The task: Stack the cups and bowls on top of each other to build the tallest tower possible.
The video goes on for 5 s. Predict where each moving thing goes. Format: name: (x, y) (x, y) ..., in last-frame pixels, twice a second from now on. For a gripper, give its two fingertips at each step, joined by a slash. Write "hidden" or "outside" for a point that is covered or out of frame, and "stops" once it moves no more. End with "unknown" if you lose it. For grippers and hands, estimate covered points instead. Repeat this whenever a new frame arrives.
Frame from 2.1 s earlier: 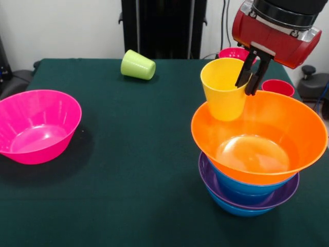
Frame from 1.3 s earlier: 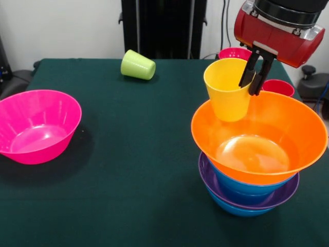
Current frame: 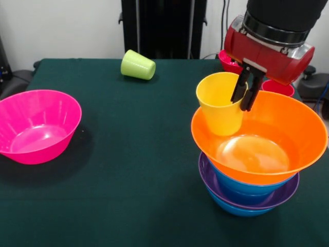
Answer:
yellow plastic cup: (222, 103) (214, 116) (216, 120) (218, 122) (221, 126) (228, 133) stops
gripper: (242, 106)/(242, 106) (228, 120)/(228, 120) (228, 126)/(228, 126) (227, 128)/(227, 128) (231, 132)/(226, 128) (236, 139)/(217, 122) (234, 137)/(215, 120) (244, 130)/(223, 114) (251, 75)/(226, 60) outside outside

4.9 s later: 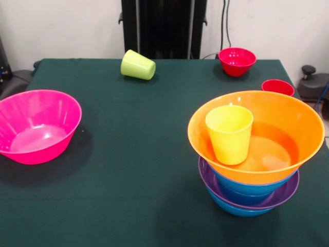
gripper: outside (106, 25)/(84, 12) (111, 61)/(90, 48) (92, 82)/(74, 70) (75, 90)/(57, 80) (85, 99)/(63, 91) (96, 107)/(74, 102) (104, 110)/(83, 106) (100, 109)/(79, 106) (96, 108)/(73, 107) (84, 108)/(60, 108)

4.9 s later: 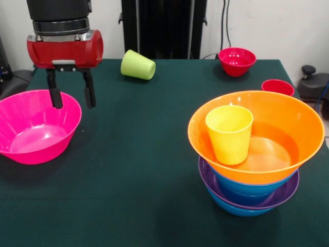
gripper: (90, 107)/(67, 107) (82, 109)/(58, 110) (86, 108)/(63, 109) (92, 110)/(69, 111) (98, 112)/(76, 114) (105, 107)/(83, 109) (110, 103)/(88, 105) (117, 101)/(95, 103) (126, 94)/(105, 97) (137, 85)/(115, 88) (139, 84)/(117, 87)

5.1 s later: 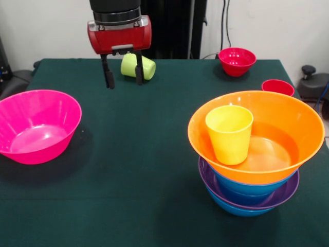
gripper: (139, 84)/(117, 87) (156, 77)/(135, 80) (195, 50)/(175, 53) (245, 20)/(223, 21) (265, 11)/(244, 11) (243, 16)/(222, 15) (228, 24)/(208, 22) (233, 28)/(214, 26) (234, 38)/(216, 36) (229, 45)/(212, 43) (225, 48)/(209, 46)

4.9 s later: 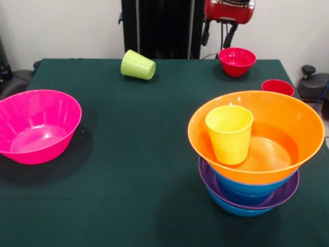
gripper: (225, 48)/(208, 46) (234, 54)/(218, 52) (240, 59)/(225, 58) (233, 61)/(217, 59) (228, 59)/(213, 57) (227, 60)/(212, 58) (233, 70)/(218, 69) (237, 73)/(222, 73) (238, 66)/(223, 66) (244, 42)/(227, 42) (254, 24)/(236, 24)

